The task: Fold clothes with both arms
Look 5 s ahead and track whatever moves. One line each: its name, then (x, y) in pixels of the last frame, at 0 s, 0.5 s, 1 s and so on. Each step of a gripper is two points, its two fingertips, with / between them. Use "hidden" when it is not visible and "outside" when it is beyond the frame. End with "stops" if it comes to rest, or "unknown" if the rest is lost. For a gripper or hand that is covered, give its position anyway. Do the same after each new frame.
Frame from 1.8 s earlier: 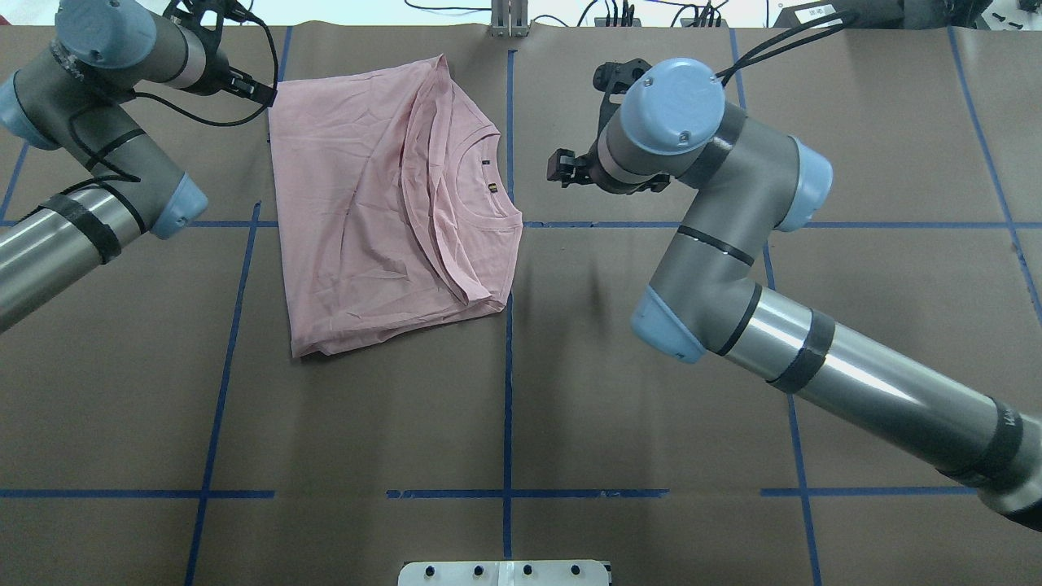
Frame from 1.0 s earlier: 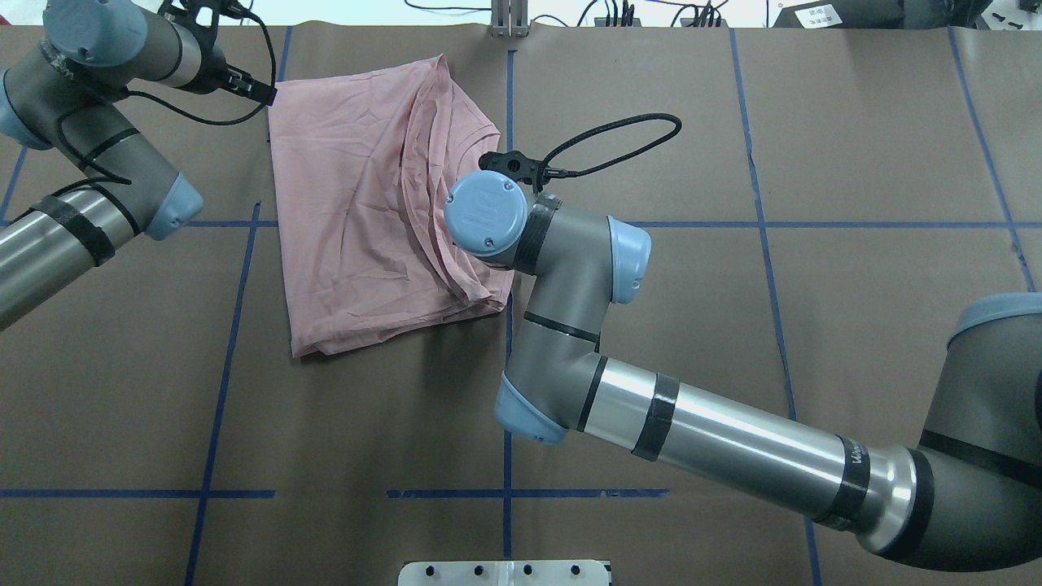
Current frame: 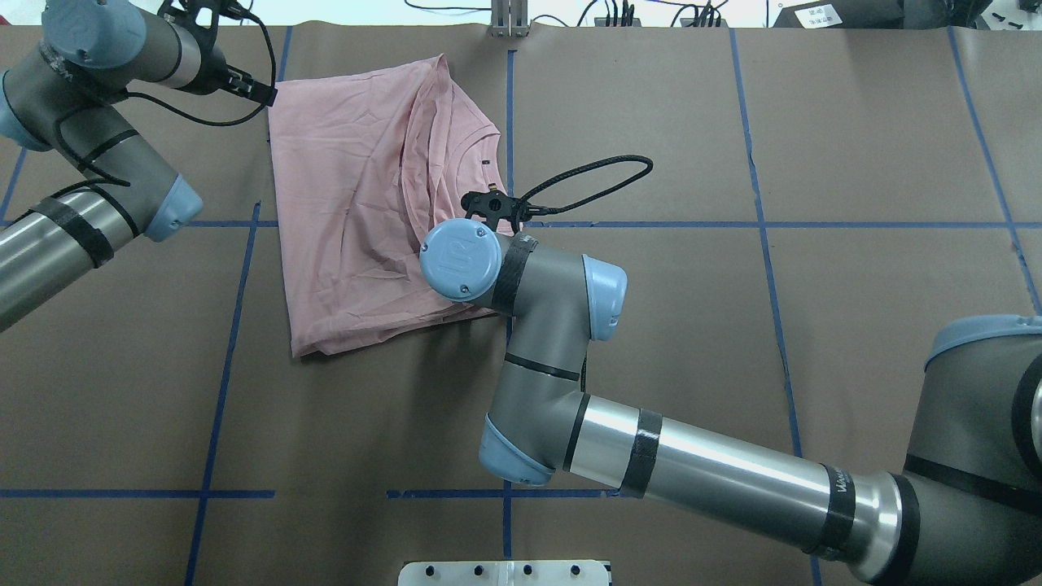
pink shirt: (388, 210) (408, 230) (428, 250) (466, 293) (483, 312) stops
robot's left gripper: (222, 71)/(273, 95) (221, 72)/(272, 97) (222, 72)/(273, 97) (224, 73)/(275, 98) (229, 73)/(280, 98) (255, 114)/(307, 129) (318, 262)/(378, 265) (359, 391)/(419, 384) (368, 439)/(417, 433) (369, 453)/(418, 448) (369, 457)/(418, 452)
robot's right gripper: (489, 286)/(513, 290) (501, 292)/(502, 292) (524, 301)/(525, 301) (581, 393)/(582, 394) (575, 424)/(595, 425) (554, 407)/(620, 410) (575, 378)/(643, 382) (580, 366)/(648, 371) stops

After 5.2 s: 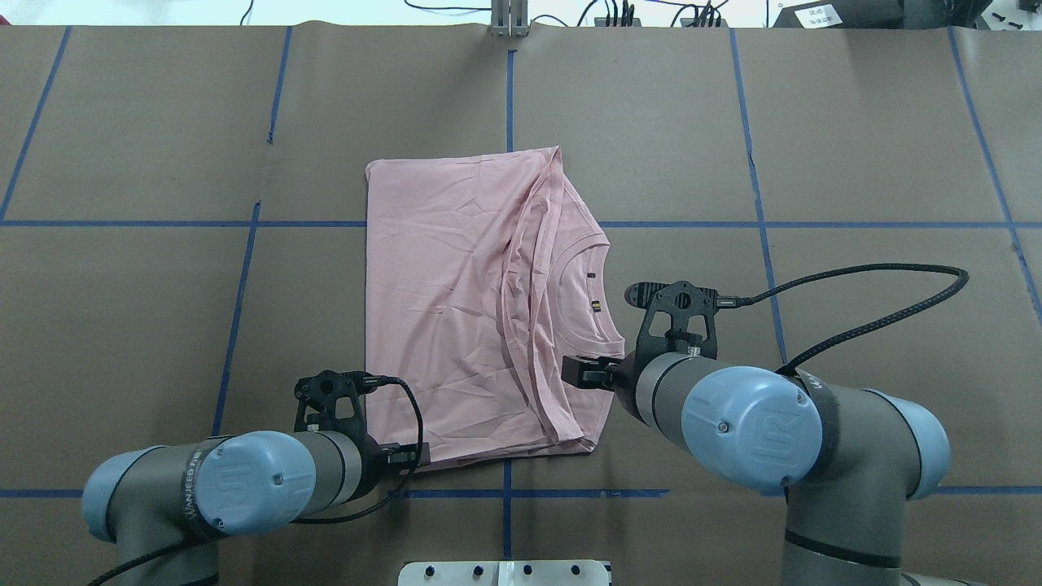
robot's left gripper: (369, 457)/(418, 452) (353, 459)/(405, 454) (360, 459)/(400, 454) (362, 458)/(400, 454) (371, 457)/(393, 455) stops
robot's right gripper: (579, 364)/(648, 370) (579, 364)/(647, 369) (580, 364)/(648, 369) (582, 364)/(650, 369) (581, 364)/(649, 369) (581, 366)/(649, 372) (566, 374)/(618, 386) (551, 391)/(598, 403) (556, 408)/(599, 418) (559, 417)/(597, 426) (565, 420)/(601, 429)

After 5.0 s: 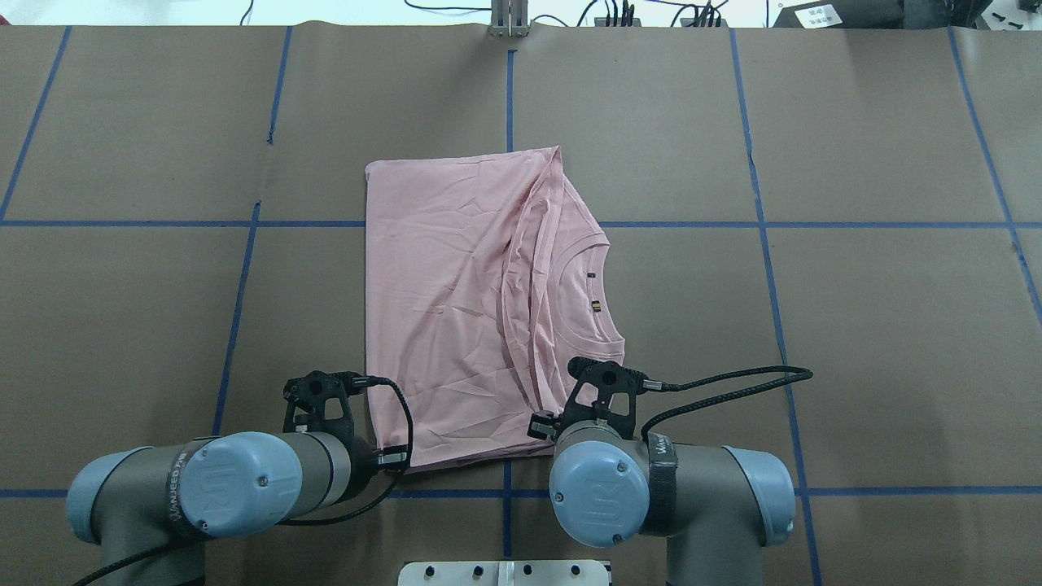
pink shirt: (484, 313) (484, 313) (484, 313) (484, 313) (484, 313) (497, 371) (500, 388) (502, 351) stops
robot's left gripper: (386, 455)/(387, 455) (386, 455)/(387, 455) (386, 455)/(387, 455) (386, 455)/(387, 455) (387, 450)/(388, 450) (360, 466)/(362, 466) (351, 465)/(353, 464) (380, 336)/(382, 336) (351, 206)/(375, 209) (317, 180)/(377, 191) (264, 157)/(328, 178)
robot's right gripper: (565, 420)/(601, 430) (568, 425)/(599, 433) (574, 426)/(593, 432) (583, 428)/(584, 428) (581, 420)/(582, 420) (623, 435)/(625, 436) (632, 436)/(634, 437) (598, 312)/(599, 312) (566, 200)/(596, 207) (573, 167)/(633, 176) (675, 142)/(739, 139)

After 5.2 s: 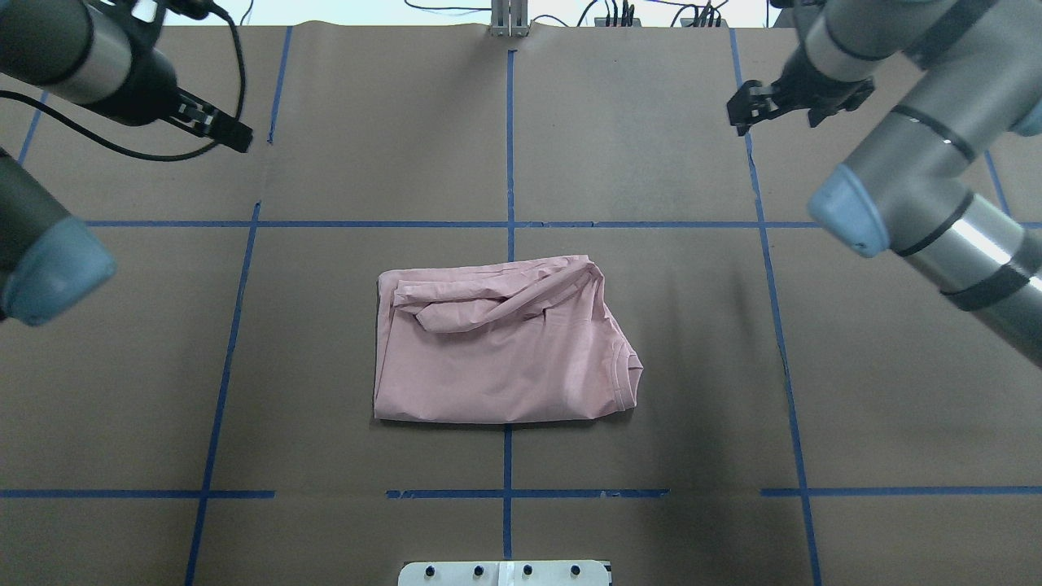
robot's left gripper: (215, 129)/(280, 156) outside/(4, 97) outside outside outside outside outside outside outside stops
robot's right gripper: (733, 131)/(799, 123) (1007, 121)/outside outside outside outside outside outside outside outside outside outside

